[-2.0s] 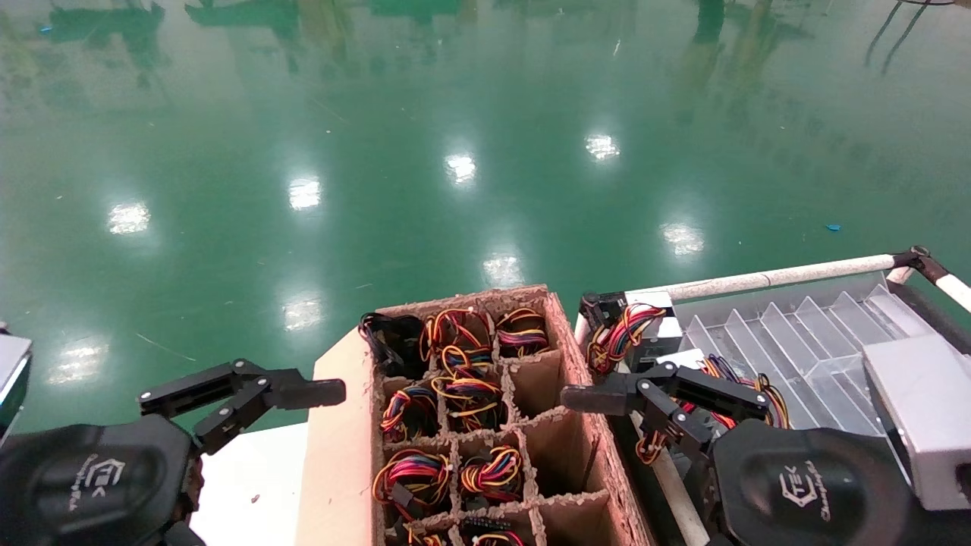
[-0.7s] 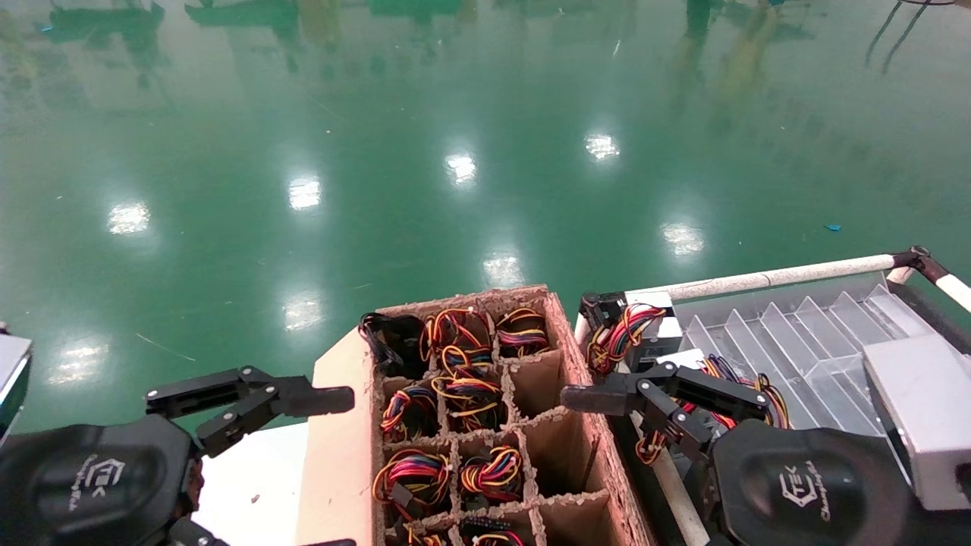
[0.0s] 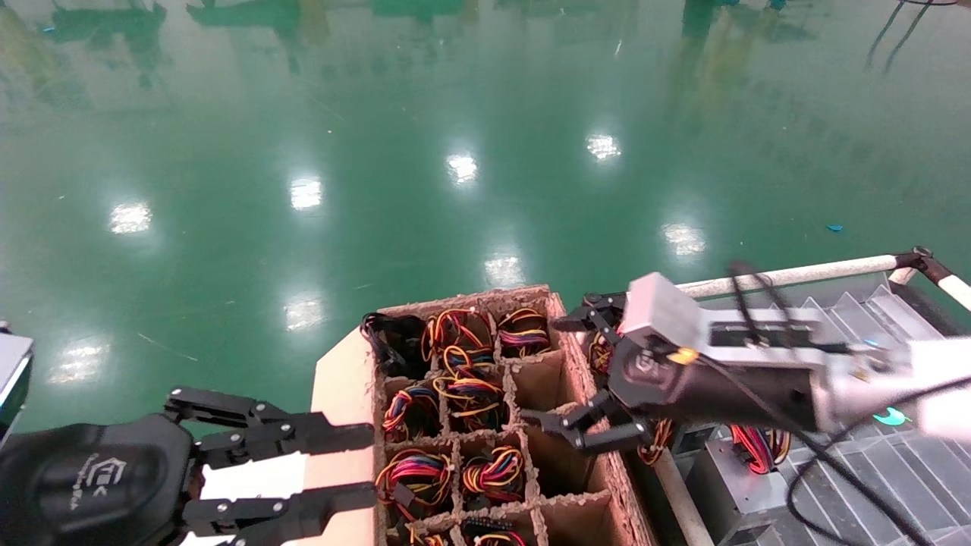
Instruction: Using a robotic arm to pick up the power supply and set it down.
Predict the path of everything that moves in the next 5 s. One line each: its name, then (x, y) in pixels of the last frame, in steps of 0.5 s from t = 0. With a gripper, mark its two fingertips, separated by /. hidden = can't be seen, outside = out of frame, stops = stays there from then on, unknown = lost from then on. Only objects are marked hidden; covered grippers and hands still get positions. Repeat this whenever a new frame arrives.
grey power supply with coloured cables: (522, 350) (522, 350) (522, 350) (522, 350) (522, 350) (519, 340) (514, 303) (564, 252) (734, 211) (875, 309) (875, 428)
robot's left gripper: (368, 501)/(367, 423) (373, 470)/(373, 448) (373, 463)/(373, 455) (373, 463)/(373, 455) (373, 467)/(373, 451) (370, 492)/(369, 430) (355, 534)/(356, 402) outside/(345, 390) stops
robot's right gripper: (534, 424)/(552, 350) (540, 375)/(553, 315) (512, 351)/(522, 299) (514, 343)/(519, 309) (516, 337)/(518, 325) (515, 315)/(516, 312) (519, 240)/(520, 237) (583, 156)/(585, 152) (761, 109)/(764, 104) (915, 196)/(918, 191) (942, 348)/(944, 343)

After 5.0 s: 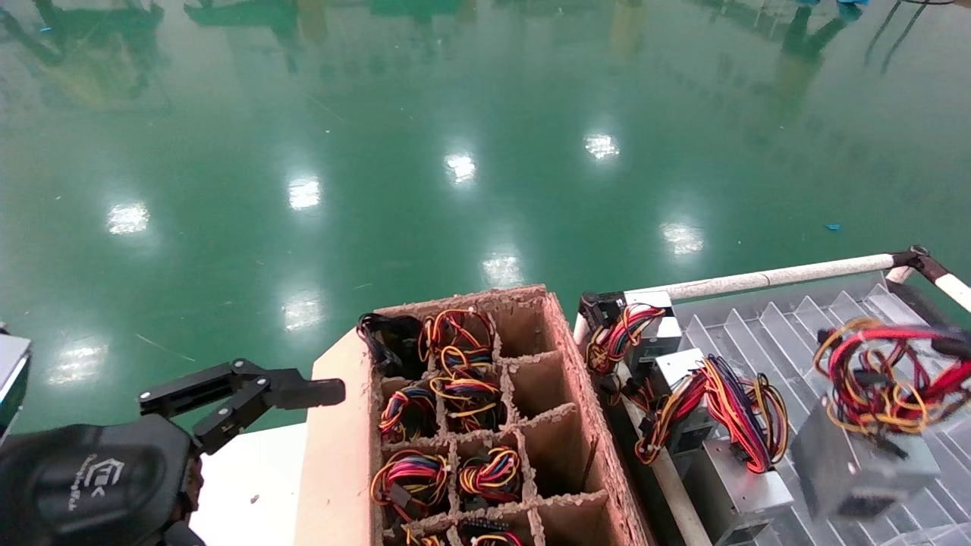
grey power supply with coloured cables: (875, 428) (880, 508) (832, 519) (794, 529) (794, 534) (793, 539) stops
robot's right gripper: (942, 348)/(944, 343) (935, 460)/(935, 454) (898, 504)/(898, 498) (857, 518)/(856, 512) (858, 525)/(857, 520) (853, 532)/(852, 527) (854, 540)/(852, 523) outside/(840, 501) outside/(821, 471) outside/(761, 453) outside/(693, 444)

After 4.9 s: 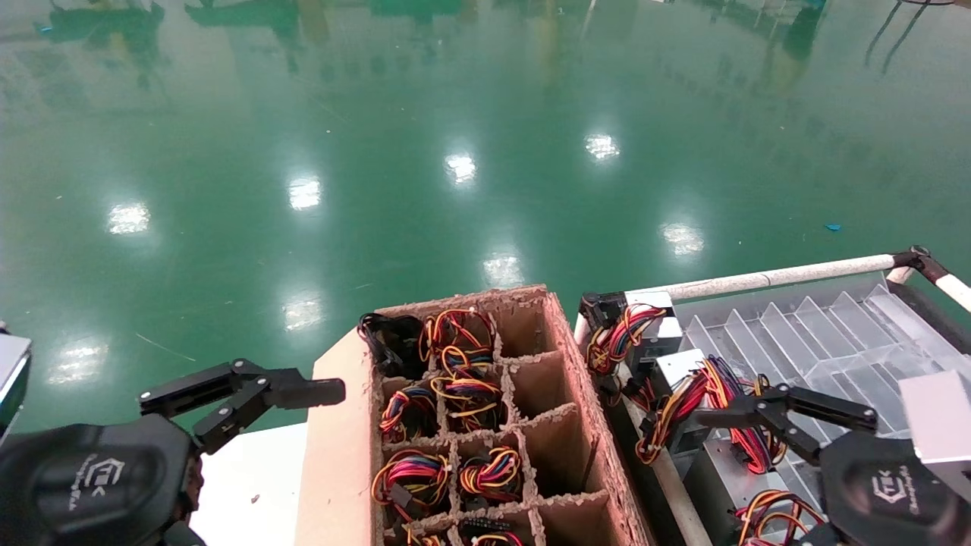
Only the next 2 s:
robot's right gripper: outside/(705, 446) outside/(645, 440) outside/(594, 436) outside/(578, 435) outside/(577, 435)

